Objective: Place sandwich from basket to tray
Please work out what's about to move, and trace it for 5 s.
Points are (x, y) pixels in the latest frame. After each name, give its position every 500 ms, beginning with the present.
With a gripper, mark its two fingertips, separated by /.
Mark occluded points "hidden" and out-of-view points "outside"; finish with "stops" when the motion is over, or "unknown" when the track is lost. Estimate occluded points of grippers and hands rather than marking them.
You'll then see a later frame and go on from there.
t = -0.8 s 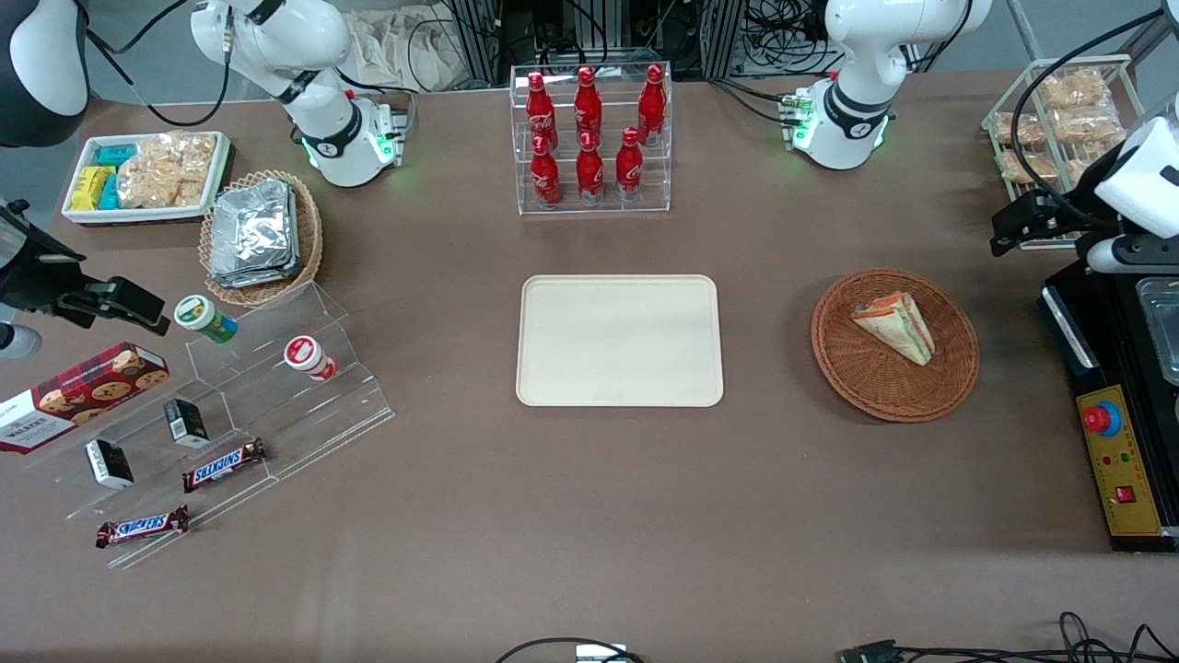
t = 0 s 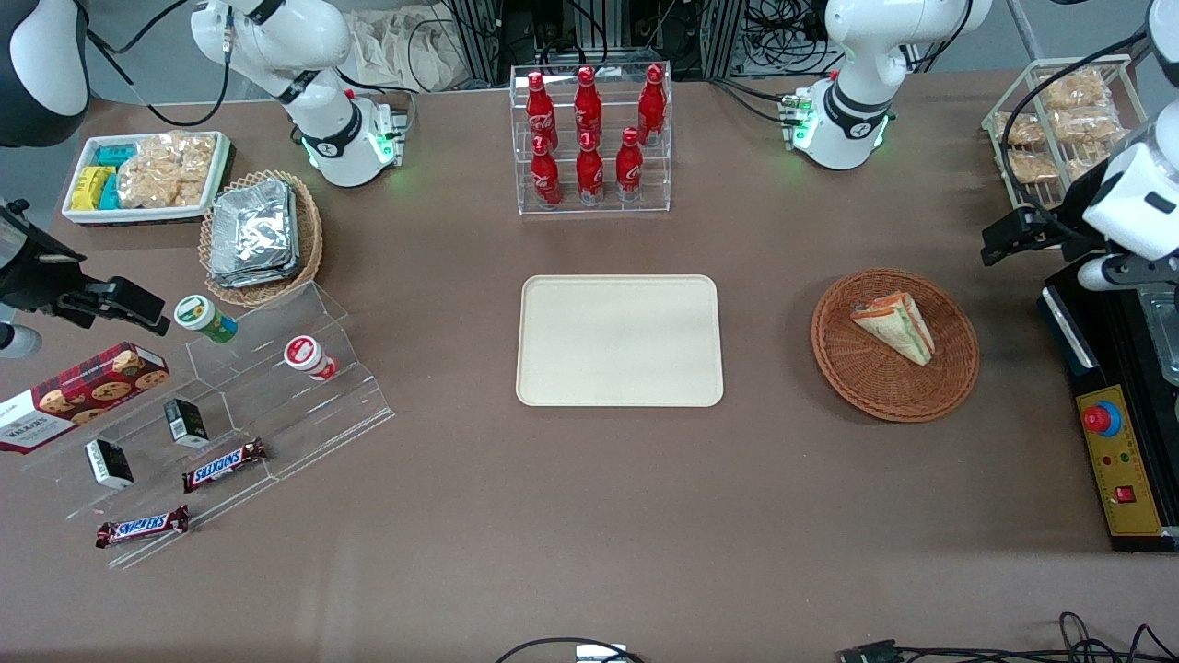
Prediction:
wrapped triangular sandwich: (895, 326) (895, 326) (895, 326) (895, 326) (895, 326) (895, 326) (895, 326) (898, 324) (909, 312) (905, 308) (847, 320)
gripper: (987, 261)/(1061, 255) (953, 300)/(1009, 282) (930, 311)/(975, 285) (908, 315)/(944, 285) (895, 320)/(929, 291) (882, 330)/(913, 302) (887, 327)/(904, 311) (895, 314)/(901, 310) (918, 285)/(927, 283) (904, 285)/(913, 287) (853, 295)/(862, 297)

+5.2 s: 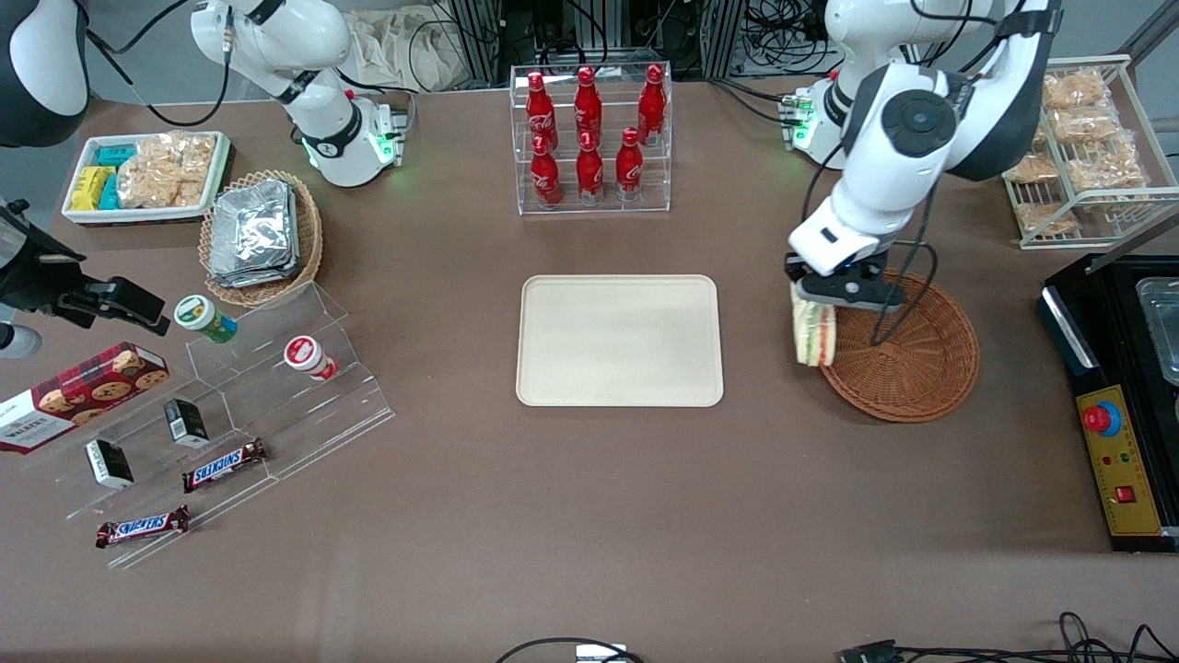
wrapped triangular sandwich: (812, 324) (744, 328) (698, 331) (677, 330) stops
gripper: (811, 300)/(821, 301) (742, 297)/(751, 298) (692, 305)/(701, 305) (672, 310)/(680, 312) (672, 311)/(680, 313) (661, 311)/(693, 315) (671, 339)/(722, 339) (736, 376)/(794, 362) (791, 375)/(855, 361) (865, 353)/(936, 347) (956, 296)/(1032, 296)

